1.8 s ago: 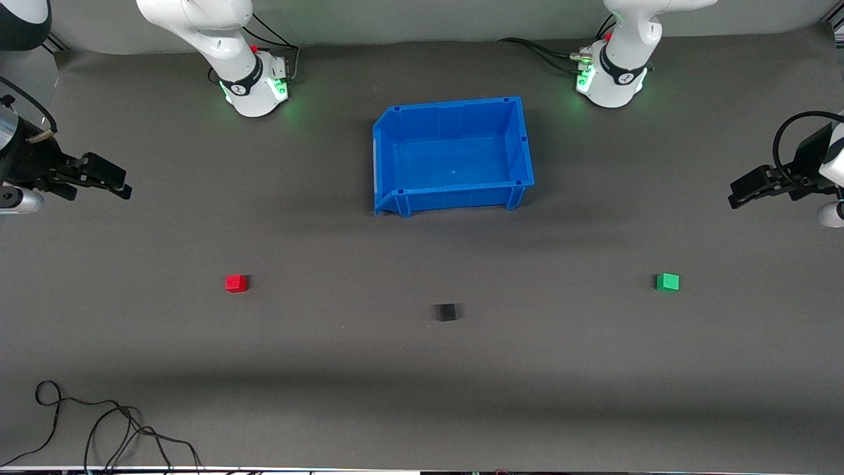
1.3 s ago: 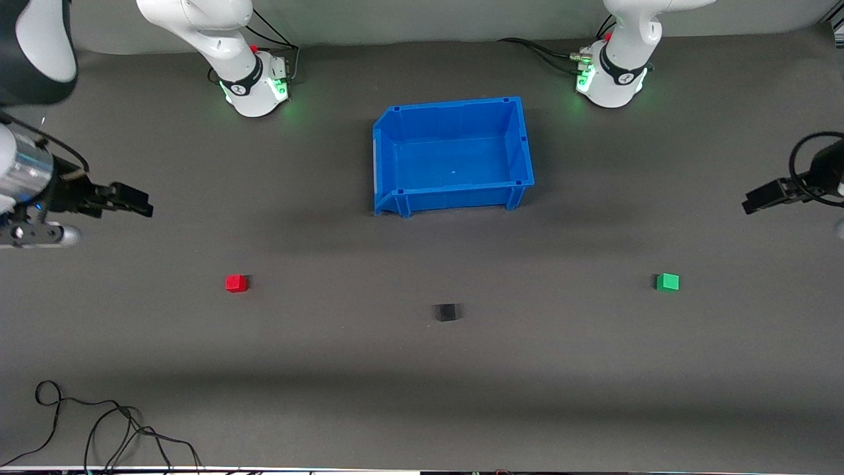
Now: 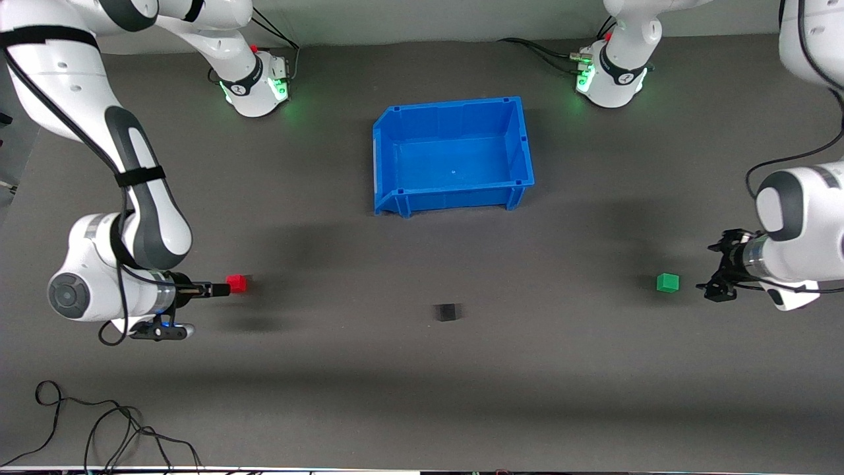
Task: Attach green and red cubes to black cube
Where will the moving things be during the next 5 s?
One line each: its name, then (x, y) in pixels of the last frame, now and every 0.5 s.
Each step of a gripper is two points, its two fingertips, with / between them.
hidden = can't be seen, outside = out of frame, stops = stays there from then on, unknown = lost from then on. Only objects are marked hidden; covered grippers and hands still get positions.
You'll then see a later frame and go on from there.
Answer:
red cube: (236, 282) (236, 282) (236, 282) (236, 282) (236, 282) (236, 282) (239, 286) (256, 295) (307, 309) (366, 311) (402, 309)
green cube: (667, 282) (667, 282) (667, 282) (667, 282) (667, 282) (669, 284) (677, 291) (659, 301) (590, 306) (525, 305) (491, 304)
robot's left gripper: (702, 286)/(712, 250) (689, 294)/(689, 260) (672, 300)/(672, 271) (674, 296)/(675, 276) (674, 296)/(674, 275) (674, 294)/(675, 280) (686, 300)/(686, 285) (673, 308)/(671, 292) (596, 316)/(593, 300) (534, 310)/(533, 295) (491, 314)/(488, 300)
robot's right gripper: (193, 289)/(227, 289) (210, 296)/(242, 297) (217, 292)/(248, 294) (227, 290)/(257, 292) (224, 290)/(253, 293) (229, 292)/(245, 293) (230, 292)/(242, 294) (247, 298)/(256, 307) (301, 310)/(305, 323) (369, 306)/(369, 321) (399, 309)/(398, 324)

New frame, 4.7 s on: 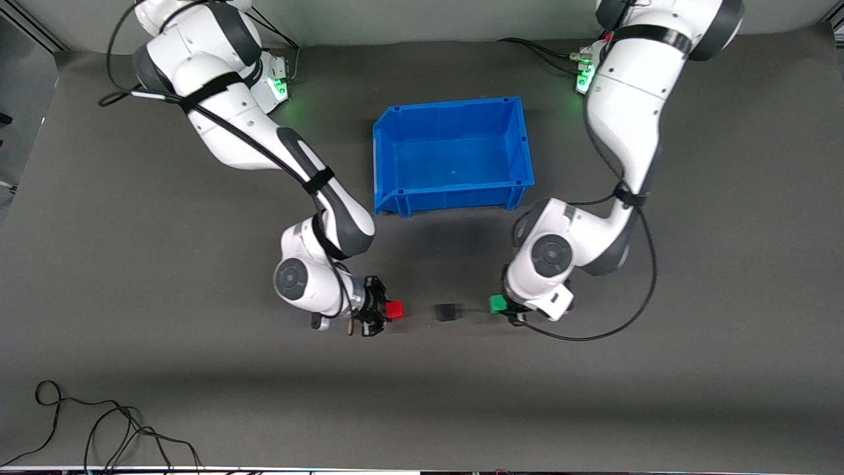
red cube: (393, 310) (410, 309) (426, 308) (431, 308) (433, 310) stops
green cube: (498, 303) (484, 305) (469, 307) (464, 307) (465, 310) (466, 315) (466, 319) stops
robot's left gripper: (507, 312)/(504, 298) (486, 320)/(482, 306) (479, 318)/(475, 303) (475, 315)/(471, 301) (474, 320)/(470, 305) (475, 324)/(471, 310) (475, 327)/(471, 313) (476, 330)/(471, 311) (479, 343)/(471, 308) (513, 341)/(507, 303) (576, 315)/(588, 276)
robot's right gripper: (389, 306)/(388, 320) (411, 306)/(409, 320) (425, 302)/(424, 316) (427, 305)/(425, 319) (428, 306)/(426, 320) (429, 308)/(426, 323) (429, 311)/(426, 325) (429, 311)/(426, 325) (429, 308)/(425, 330) (431, 304)/(425, 338) (408, 292)/(411, 330)

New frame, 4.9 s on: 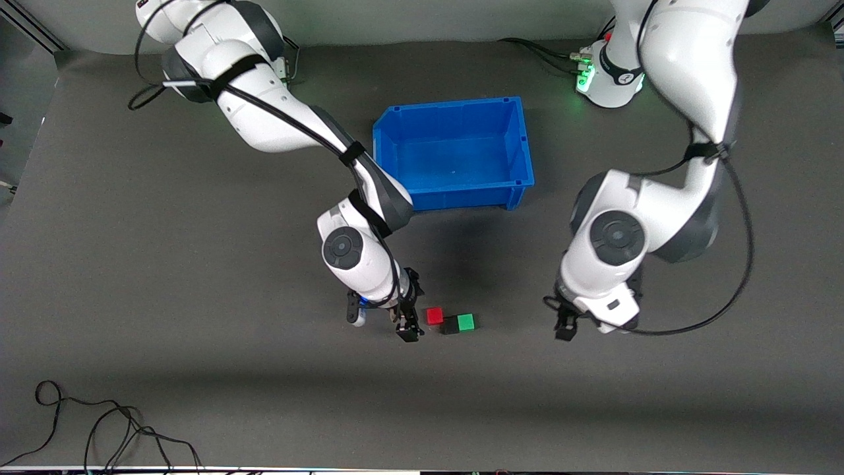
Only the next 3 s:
robot's left gripper: (561, 328)/(567, 287) (628, 291)/(657, 258) (705, 242)/(750, 227) (707, 206)/(759, 198) (724, 188)/(780, 179) (726, 201)/(784, 193) (718, 202)/(775, 198)
robot's right gripper: (420, 296)/(419, 333) (342, 260)/(359, 299) (214, 211)/(252, 239) (114, 197)/(158, 210) (94, 214)/(139, 219) (89, 222)/(135, 225) (70, 221)/(117, 224)

